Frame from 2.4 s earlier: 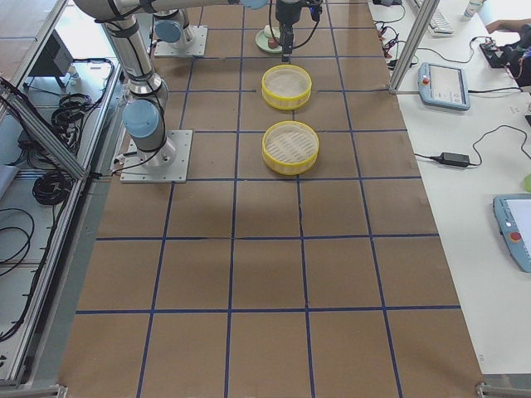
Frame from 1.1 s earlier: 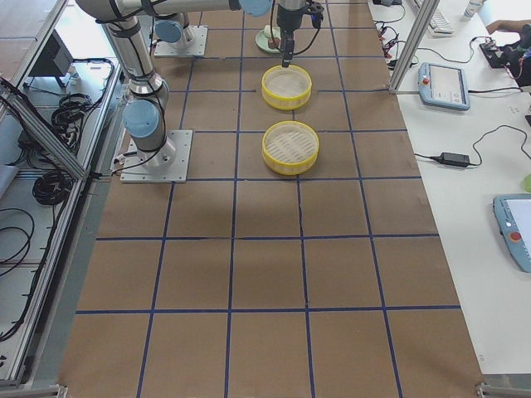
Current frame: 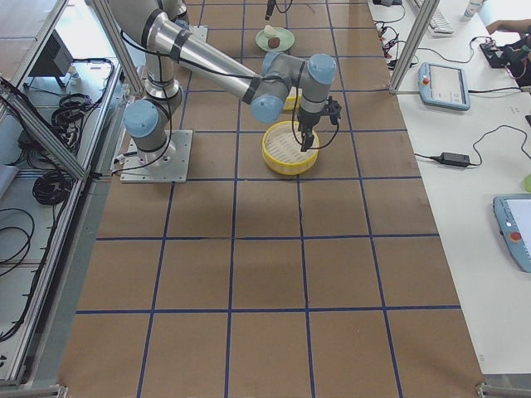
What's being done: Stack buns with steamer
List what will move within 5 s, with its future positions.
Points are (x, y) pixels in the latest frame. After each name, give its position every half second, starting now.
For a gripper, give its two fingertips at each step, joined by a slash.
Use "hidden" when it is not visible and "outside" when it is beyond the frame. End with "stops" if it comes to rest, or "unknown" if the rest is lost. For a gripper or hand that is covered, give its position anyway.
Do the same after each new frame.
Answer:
yellow steamer basket: (290, 148) (290, 148) (291, 148) (291, 148) (292, 148) (294, 147) (297, 141) (298, 122) (300, 102) (298, 88) (293, 80)
white bun: (269, 31) (269, 31) (273, 28) (277, 25) (282, 22) (287, 47) (290, 64) hidden hidden hidden hidden
left gripper: (267, 20)/(269, 17) (268, 32)/(271, 27) (271, 30)/(275, 25) (276, 26)/(278, 22) (280, 22)/(282, 19) (284, 46)/(285, 42) (287, 63)/(288, 59) (287, 63)/(288, 59) (286, 63)/(287, 59) (284, 59)/(285, 55) (279, 50)/(280, 45)
right gripper: (304, 152)/(306, 146) (298, 173)/(300, 166) (297, 174)/(299, 168) (296, 173)/(298, 168) (295, 171)/(297, 167) (298, 169)/(299, 165) (299, 162)/(300, 158) (295, 142)/(297, 138) (292, 121)/(294, 118) (287, 105)/(290, 102) (281, 94)/(283, 91)

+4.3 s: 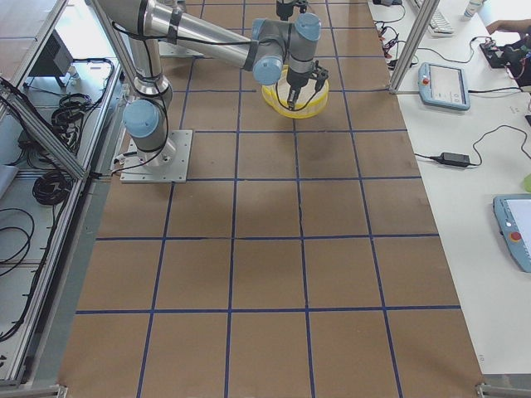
yellow steamer basket: (300, 91) (295, 84) (290, 76) stops
left gripper: (286, 63)/(287, 59) (281, 54)/(282, 49) (276, 44)/(278, 40) (275, 41)/(276, 38) (280, 42)/(281, 39) (288, 46)/(290, 43) (295, 63)/(296, 60) (296, 69)/(298, 65) outside outside outside
right gripper: (290, 109)/(293, 106) (284, 99)/(286, 96) (277, 88)/(279, 85) (275, 86)/(277, 83) (275, 86)/(277, 84) (275, 86)/(277, 84) (274, 88)/(277, 84) (278, 90)/(281, 85) (280, 80)/(282, 75) (281, 67)/(283, 62) (279, 67)/(281, 62)

